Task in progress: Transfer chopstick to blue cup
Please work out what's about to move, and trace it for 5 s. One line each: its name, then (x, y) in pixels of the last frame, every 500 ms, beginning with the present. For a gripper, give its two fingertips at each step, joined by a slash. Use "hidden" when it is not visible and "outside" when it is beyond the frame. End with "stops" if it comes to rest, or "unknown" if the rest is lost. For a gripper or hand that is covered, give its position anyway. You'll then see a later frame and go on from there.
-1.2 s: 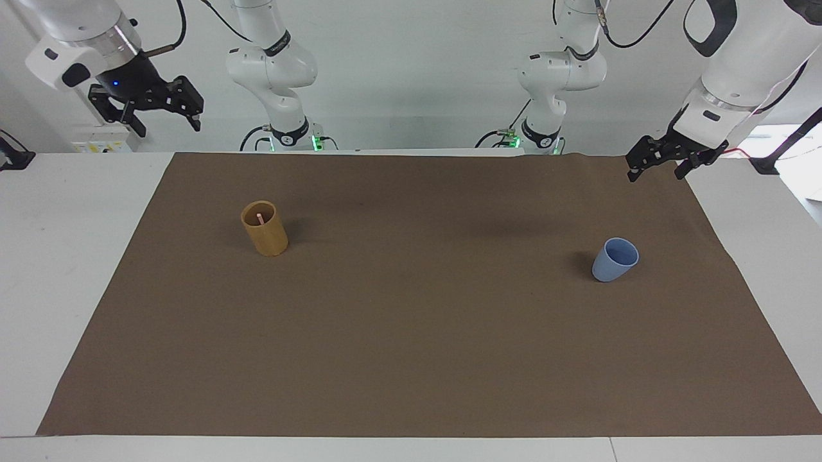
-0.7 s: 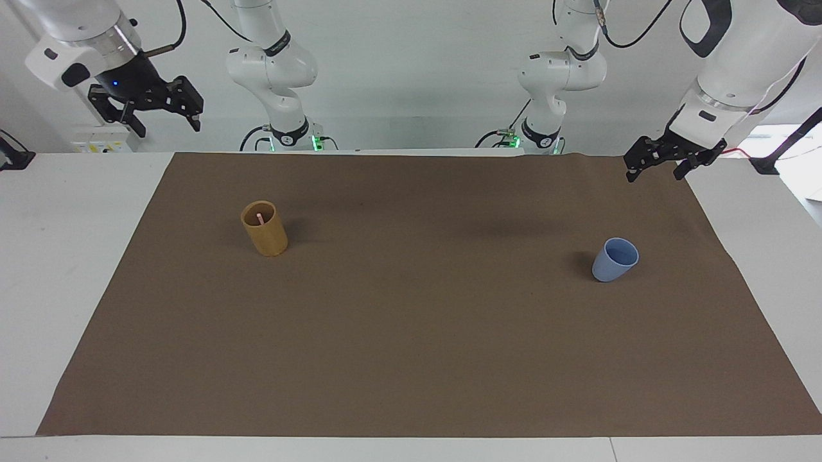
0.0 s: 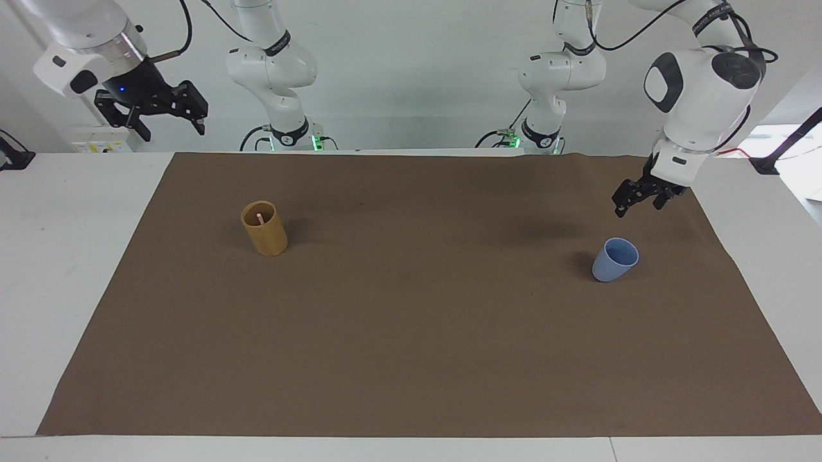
blue cup: (615, 259) (615, 259) (615, 259) (585, 258) (500, 245) (486, 240) stops
pink chopstick: (266, 232) (266, 232) (266, 232) (266, 232) (266, 232) (266, 232) (266, 232) (266, 232) (266, 232) (266, 230) (253, 210)
robot's left gripper: (621, 216)/(655, 208) (620, 246)/(650, 238) (629, 249)/(637, 246) (628, 248)/(629, 248) (511, 233)/(512, 232) (488, 227)/(493, 224) (484, 229)/(499, 222) (487, 232)/(513, 219) (595, 203)/(631, 191) (643, 191)/(682, 183) (642, 183)/(682, 176)
robot's right gripper: (150, 137)/(200, 132) (154, 150)/(204, 142) (180, 180)/(227, 165) (217, 213)/(255, 188) (219, 230)/(252, 202) (228, 238)/(260, 211) (253, 240)/(276, 219) (259, 237)/(275, 223) (261, 231)/(274, 218) (261, 225)/(269, 217) (255, 218)/(257, 216)

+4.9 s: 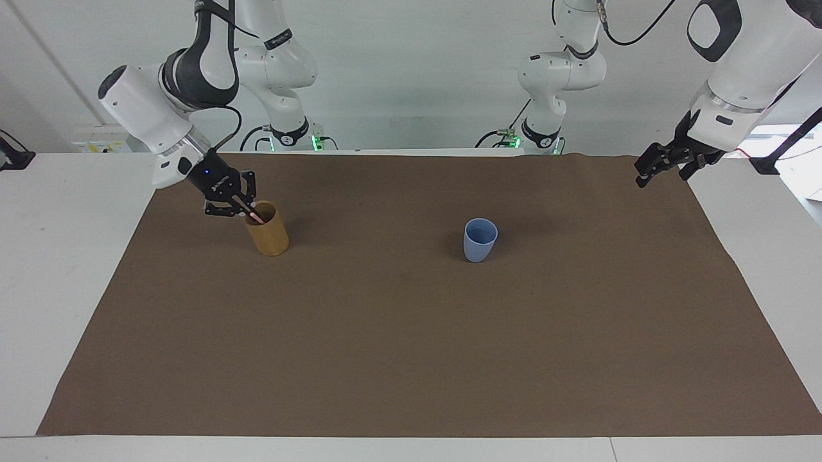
pink chopstick: (254, 214) (239, 171) (290, 142) (396, 148) (471, 183) (496, 218) (489, 228) (482, 238) (480, 245) stops
robot's left gripper: (643, 183)/(683, 176) (638, 168)/(680, 164) stops
robot's right gripper: (256, 219)/(258, 217) (241, 179)/(244, 177) (282, 134)/(285, 133) (392, 132)/(395, 130) (486, 180)/(489, 178) (499, 218)/(502, 216) (494, 220)/(497, 218) (486, 219)/(496, 215) (456, 201)/(500, 187) (311, 158)/(362, 159) (167, 133)/(219, 135)

